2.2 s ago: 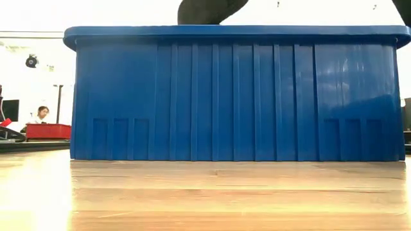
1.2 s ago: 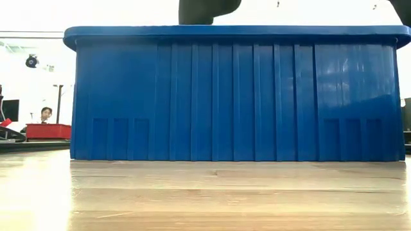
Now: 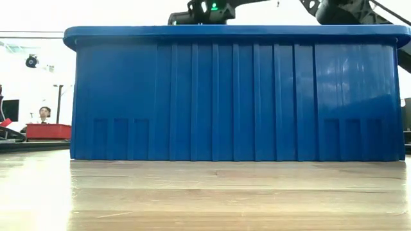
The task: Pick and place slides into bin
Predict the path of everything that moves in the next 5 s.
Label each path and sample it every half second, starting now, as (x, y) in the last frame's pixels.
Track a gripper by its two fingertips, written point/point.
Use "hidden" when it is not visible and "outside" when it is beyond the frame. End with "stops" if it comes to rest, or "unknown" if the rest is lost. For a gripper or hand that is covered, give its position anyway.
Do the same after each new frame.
right gripper: (189, 99)/(202, 99) (180, 122)/(193, 122) (180, 130)/(193, 130) (184, 133)/(197, 133) (189, 131)/(204, 131) (194, 123)/(214, 123) (198, 114)/(223, 114) (202, 105)/(227, 105) (213, 80)/(236, 80) outside outside

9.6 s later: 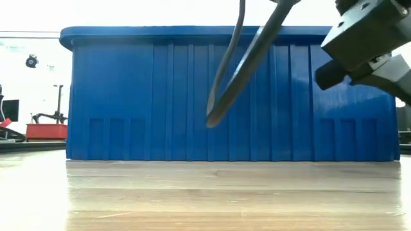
right gripper: outside (403, 101)/(408, 98) outside outside outside outside outside outside outside outside (152, 31)/(161, 30)

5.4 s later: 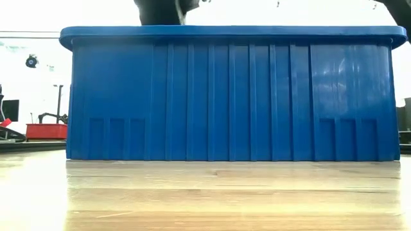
right gripper: (158, 56)/(168, 56) (177, 80)/(186, 80) (170, 96)/(180, 96) (167, 106)/(177, 106) (161, 119)/(170, 119) (158, 125)/(168, 125) (154, 128)/(172, 125) (153, 114)/(172, 107) (171, 64)/(178, 51) outside outside

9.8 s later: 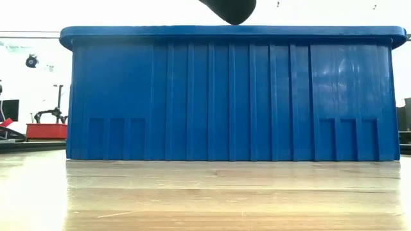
left gripper: (234, 24)/(241, 22) (235, 26)/(242, 23) (236, 28)/(243, 25) (202, 31)/(209, 28) (164, 48)/(173, 47) (156, 60)/(165, 60) (152, 74)/(161, 74) (154, 90)/(163, 90) (161, 108)/(170, 108) (166, 119)/(176, 119) (167, 122)/(177, 122)

